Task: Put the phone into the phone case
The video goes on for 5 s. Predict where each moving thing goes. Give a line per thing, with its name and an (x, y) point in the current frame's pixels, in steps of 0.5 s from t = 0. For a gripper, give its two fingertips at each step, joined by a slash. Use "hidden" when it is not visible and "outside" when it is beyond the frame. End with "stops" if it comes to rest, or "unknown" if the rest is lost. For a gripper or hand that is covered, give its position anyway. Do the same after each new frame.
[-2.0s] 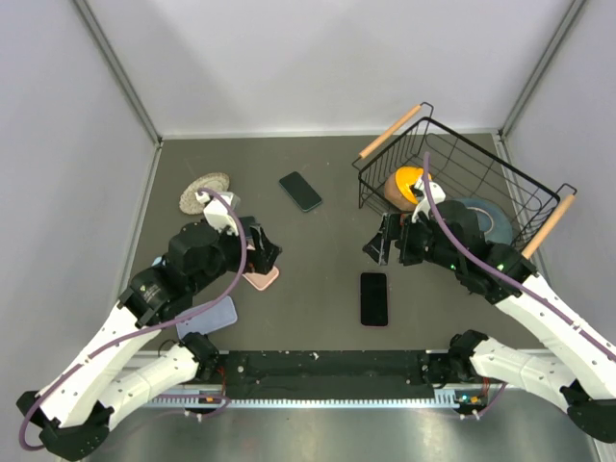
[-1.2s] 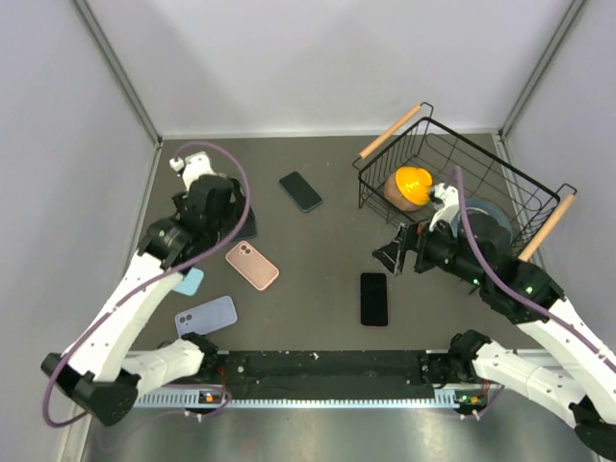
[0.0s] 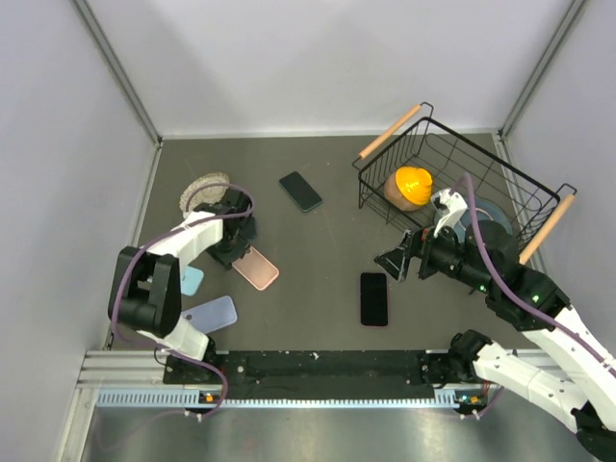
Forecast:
pink phone case: (252, 266) (251, 266) (268, 271) (292, 279) (300, 289) stops
dark blue phone: (231, 230) (231, 230) (231, 230) (231, 230) (231, 230) (231, 230) (231, 230) (231, 230) (231, 230) (236, 236) (242, 243)
robot's left gripper: (229, 267)/(239, 258) (232, 272)/(236, 268) (239, 270)/(239, 270) (282, 273)/(282, 273) (271, 277)/(296, 271) (224, 231)/(239, 206) (222, 236)/(229, 208) (219, 238)/(222, 211) (220, 244)/(223, 219) (221, 245)/(224, 224) (220, 247)/(230, 227)
robot's right gripper: (375, 256)/(401, 246) (372, 258)/(397, 248) (367, 256)/(392, 247) (369, 255)/(393, 245) (374, 254)/(397, 242) (373, 256)/(395, 244) (374, 258)/(397, 246) (380, 257)/(404, 245) (379, 257)/(404, 245) (379, 257)/(403, 247) (363, 259)/(387, 252)

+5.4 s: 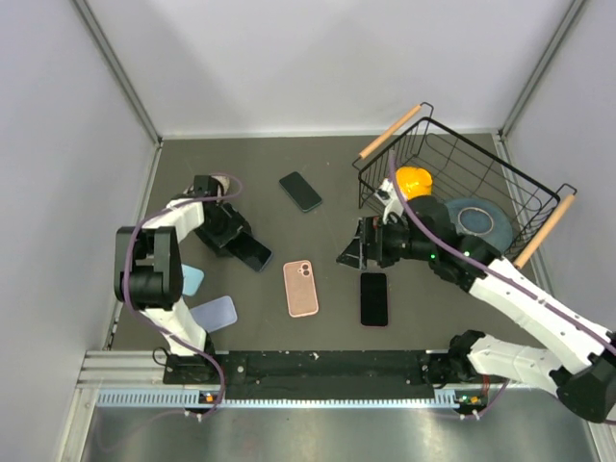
dark blue phone: (247, 249) (263, 261) (273, 272) (274, 272) (276, 268) (285, 270) (304, 278) (309, 283) (302, 283) stops
robot's left gripper: (234, 254)/(251, 236) (253, 262)/(271, 248) (260, 269)/(277, 256) (261, 269)/(278, 256) (262, 270)/(279, 257) (260, 251)/(279, 239) (263, 260)/(264, 260) (277, 283)/(277, 283) (287, 286)/(287, 286) stops
robot's right gripper: (337, 260)/(359, 254) (313, 267)/(330, 263) (287, 268)/(302, 264) (281, 268)/(292, 265) (283, 272)/(283, 272) (290, 267)/(290, 267) (320, 280)/(320, 280) (316, 285)/(316, 285) (309, 286)/(309, 286) stops

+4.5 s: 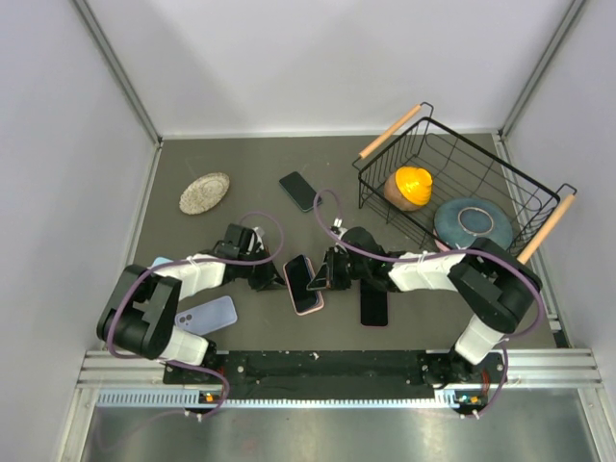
robot's right gripper: (310, 288)/(310, 288) (310, 287)/(310, 287) (311, 287)/(312, 287) (311, 289)/(312, 289) (311, 289)/(314, 289) (309, 287)/(321, 287) (309, 288)/(324, 287) (303, 287)/(317, 287) (302, 285)/(313, 288) (303, 284)/(308, 286) (306, 285)/(308, 286)

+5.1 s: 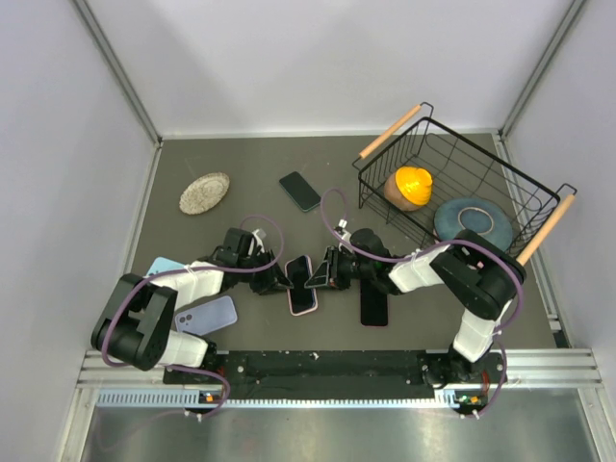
pink phone case: (301, 286) (300, 285) (300, 284) (300, 276) (305, 258) (307, 267) (308, 274) (309, 278) (309, 275) stops
dark blue phone: (301, 285) (300, 284) (300, 283) (300, 275) (305, 257) (307, 266) (308, 273) (309, 278) (309, 275) stops
robot's left gripper: (287, 290)/(293, 287) (287, 292)/(297, 286) (287, 293)/(299, 286) (278, 289)/(295, 283) (295, 276)/(305, 274) (304, 277)/(305, 277) (303, 285)/(304, 285) (304, 289)/(304, 289) (304, 284)/(308, 284) stops
robot's right gripper: (305, 285)/(308, 286) (304, 285)/(306, 286) (305, 286)/(305, 286) (309, 276)/(309, 276) (315, 259)/(315, 259) (319, 268)/(320, 268) (315, 260)/(322, 255) (314, 256)/(316, 254) (316, 249)/(316, 249) stops

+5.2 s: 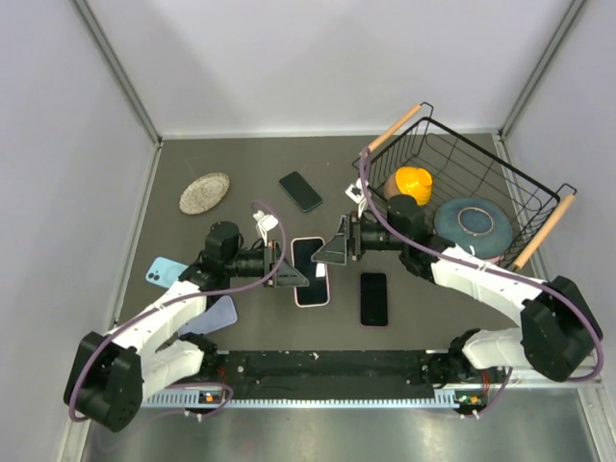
pink phone case: (310, 271) (304, 256) (304, 257) (303, 260) (302, 271) (304, 276) stops
dark blue phone: (310, 271) (304, 256) (304, 257) (303, 260) (302, 271) (304, 276) stops
robot's left gripper: (308, 281)/(308, 281) (304, 266)/(305, 266) (304, 268)/(304, 268) (303, 269)/(304, 269) (302, 282)/(303, 281) (301, 282)/(305, 280) (284, 277)/(297, 272) (248, 235)/(277, 222) (200, 261)/(220, 238) (208, 309)/(217, 290) (219, 306)/(223, 296)
robot's right gripper: (312, 258)/(320, 252) (319, 284)/(323, 278) (320, 280)/(321, 280) (320, 281)/(323, 281) (330, 271)/(348, 264) (335, 274)/(356, 267) (339, 272)/(362, 265) (350, 275)/(373, 269) (357, 281)/(381, 276) stops

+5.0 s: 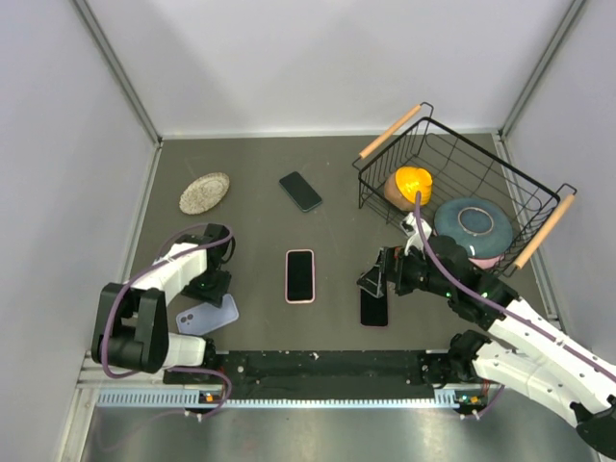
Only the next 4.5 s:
lavender phone case: (207, 317) (199, 313) (225, 293) (255, 270) (264, 275) stops
robot's left gripper: (219, 306)/(223, 295) (223, 303)/(223, 303) (237, 277)/(237, 277) (271, 282)/(271, 282) (277, 295)/(286, 294) (254, 282)/(275, 277) (243, 282)/(261, 275) (246, 282)/(262, 276) (249, 279)/(264, 273) (252, 277)/(265, 273)
robot's right gripper: (358, 281)/(382, 275) (358, 280)/(383, 275) (358, 280)/(382, 275) (358, 280)/(382, 276) (364, 284)/(391, 284) (363, 293)/(393, 293) stops

